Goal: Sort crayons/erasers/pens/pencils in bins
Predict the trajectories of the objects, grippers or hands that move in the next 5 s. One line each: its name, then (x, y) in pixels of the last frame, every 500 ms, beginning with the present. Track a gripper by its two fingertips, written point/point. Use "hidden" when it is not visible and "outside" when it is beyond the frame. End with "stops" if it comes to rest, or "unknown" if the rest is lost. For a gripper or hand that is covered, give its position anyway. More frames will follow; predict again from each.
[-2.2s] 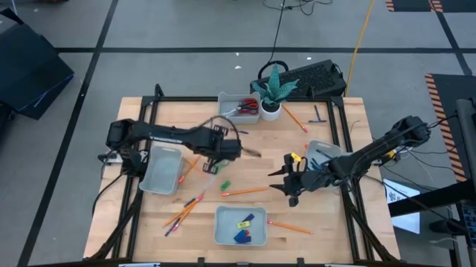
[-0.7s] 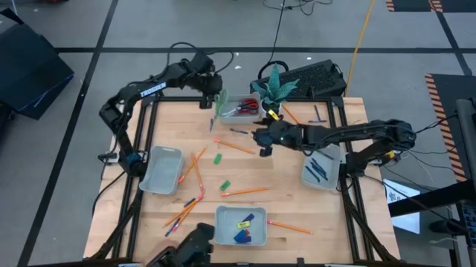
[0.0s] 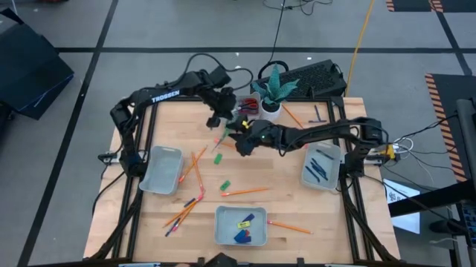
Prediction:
green-handled scissors: (225, 133) (226, 138) hidden hidden hidden (240, 107) stops
orange pencil: (295, 118) (295, 118) (295, 118) (295, 118) (295, 118) (295, 118) (295, 118) (296, 120) (297, 120) (298, 119) (295, 97)
robot's left gripper: (232, 118)/(232, 119) (234, 119)/(233, 121) (221, 89)/(221, 99) (206, 83)/(206, 92) (201, 100)/(202, 108) (201, 119)/(201, 127) (203, 116)/(204, 124) (205, 113)/(206, 121) (205, 113)/(206, 121) (204, 112)/(205, 119) (212, 117)/(213, 125)
robot's right gripper: (228, 132)/(226, 124) (227, 132)/(226, 131) (232, 112)/(232, 111) (234, 104)/(234, 102) (237, 106)/(238, 97) (277, 124)/(281, 115) (297, 128)/(304, 122) (299, 130)/(306, 125) (300, 128)/(305, 124) (303, 127)/(304, 126) (305, 108)/(305, 108)

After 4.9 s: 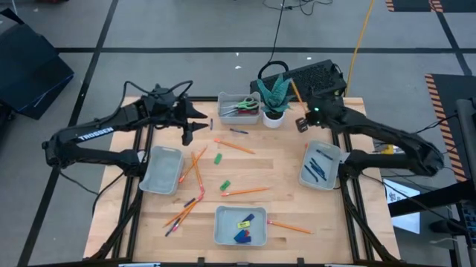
orange pencil: (300, 99) (274, 102) (246, 134) (246, 135) (244, 135) (238, 128) (228, 119) (196, 140) (173, 154) (167, 165) hidden
robot's left gripper: (208, 117)/(209, 124) (228, 114)/(229, 128) (243, 130)/(241, 145) (243, 127)/(242, 138) (251, 132)/(250, 142) (250, 135)/(250, 136) (228, 121)/(229, 122) (192, 143)/(193, 144) (170, 159)/(171, 160) (162, 172)/(163, 173) (165, 172)/(174, 179)
robot's right gripper: (305, 113)/(306, 113) (274, 117)/(275, 117) (250, 140)/(250, 139) (246, 140)/(247, 139) (247, 138)/(247, 137) (247, 140)/(248, 135) (261, 137)/(266, 125) (276, 149)/(279, 139) (279, 159)/(281, 149) stops

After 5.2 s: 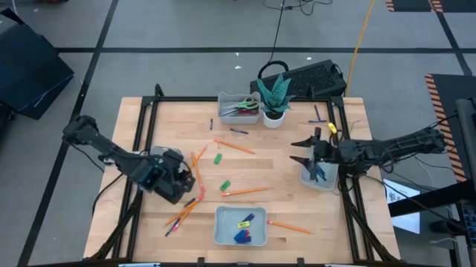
orange pencil: (198, 173) (198, 173) (198, 173) (198, 173) (198, 172) (199, 166) (192, 153) (171, 157) hidden hidden hidden
robot's left gripper: (181, 166)/(190, 171) (197, 174)/(204, 176) (196, 172)/(203, 173) (195, 176)/(202, 176) (197, 177)/(203, 177) (201, 173)/(203, 173) (190, 153)/(191, 153) (155, 174)/(157, 174) (158, 170)/(159, 171) (156, 165)/(157, 166) (160, 174)/(161, 175)
robot's right gripper: (290, 155)/(292, 144) (307, 154)/(307, 143) (306, 166)/(304, 154) (301, 172)/(299, 161) stops

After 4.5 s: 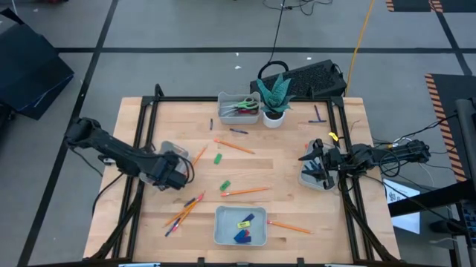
orange pencil: (193, 164) (196, 166) (199, 167) (201, 168) (201, 168) (201, 168) (201, 169) (201, 171) (191, 173) (170, 173) (162, 173)
robot's left gripper: (157, 165)/(157, 165) (160, 174)/(161, 175) (151, 182)/(157, 187) (188, 160)/(195, 167) (191, 157)/(197, 165) (192, 148)/(198, 156) (198, 163)/(203, 170) (202, 172)/(203, 173) (203, 169)/(204, 169) (161, 166)/(163, 167) (157, 168)/(158, 169)

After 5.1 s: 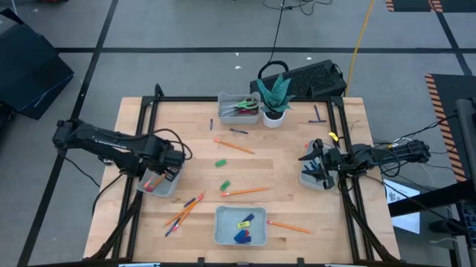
orange pencil: (234, 146) (234, 146) (234, 146) (234, 146) (234, 146) (234, 146) (234, 146) (224, 151) (199, 160) (169, 168) (157, 170)
robot's left gripper: (159, 168)/(160, 169) (159, 167)/(160, 168) (156, 172)/(157, 174) (160, 170)/(165, 176) (208, 146)/(210, 154) (223, 135)/(223, 144) (221, 144)/(221, 146) (222, 153)/(222, 153) (173, 169)/(173, 169) (150, 177)/(150, 177) (145, 177)/(146, 177)

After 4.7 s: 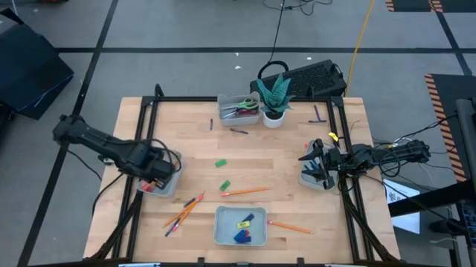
robot's left gripper: (148, 177)/(148, 178) (147, 179)/(149, 180) (192, 199)/(194, 204) (198, 209)/(200, 213) (198, 197)/(203, 203) (198, 197)/(202, 203) (200, 201)/(201, 202) (201, 193)/(201, 193) (192, 195)/(195, 200) (190, 198)/(193, 203) (193, 200)/(193, 201)

